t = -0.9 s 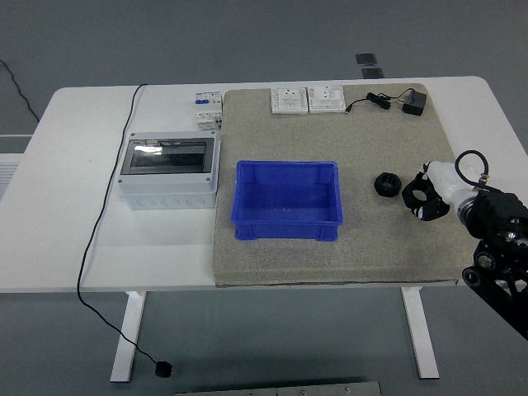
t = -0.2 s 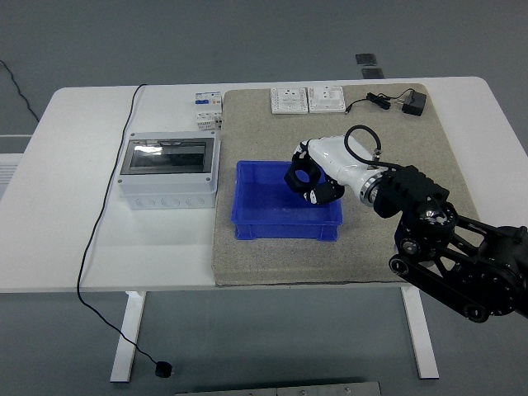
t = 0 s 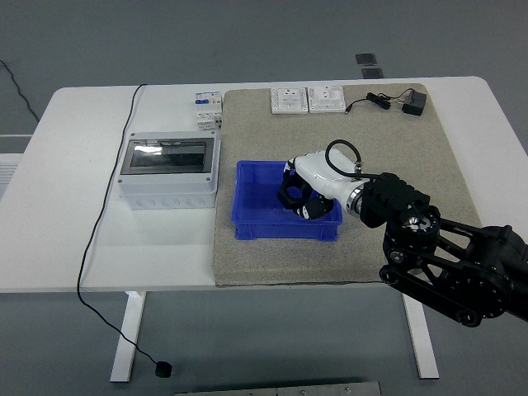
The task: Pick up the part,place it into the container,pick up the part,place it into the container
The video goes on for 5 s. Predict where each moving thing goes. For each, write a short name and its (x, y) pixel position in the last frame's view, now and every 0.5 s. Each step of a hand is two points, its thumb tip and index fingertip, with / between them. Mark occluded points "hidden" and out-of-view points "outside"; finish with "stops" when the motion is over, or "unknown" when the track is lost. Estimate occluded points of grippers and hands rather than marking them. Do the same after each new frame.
large black hex nut: (295, 192) (297, 196) (299, 205) (301, 210) stops
small black hex nut: hidden hidden hidden (387, 185) (387, 185) (387, 185) (387, 183) (397, 168) (313, 169) (295, 197) (299, 198)
white and black robot hand: (296, 211)/(286, 175) (298, 214)/(289, 177) (297, 211)/(293, 175) (335, 183)/(333, 144) (372, 192)/(374, 158) (383, 200)/(386, 169) (383, 197)/(383, 170) (394, 183)/(394, 154) (315, 187)/(304, 155) (297, 215)/(285, 184) (300, 216)/(290, 185)

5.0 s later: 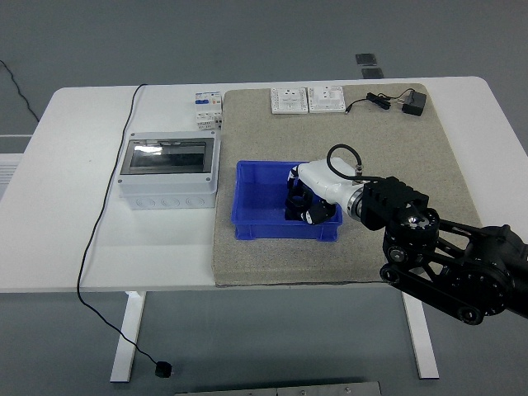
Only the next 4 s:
white and black robot hand: (300, 216)/(290, 185) (301, 215)/(290, 185) (302, 216)/(290, 186) (302, 215)/(290, 186) (300, 203)/(289, 171) (382, 132)/(394, 111) (439, 152)/(455, 143) (442, 145)/(454, 141) (441, 135)/(451, 133)

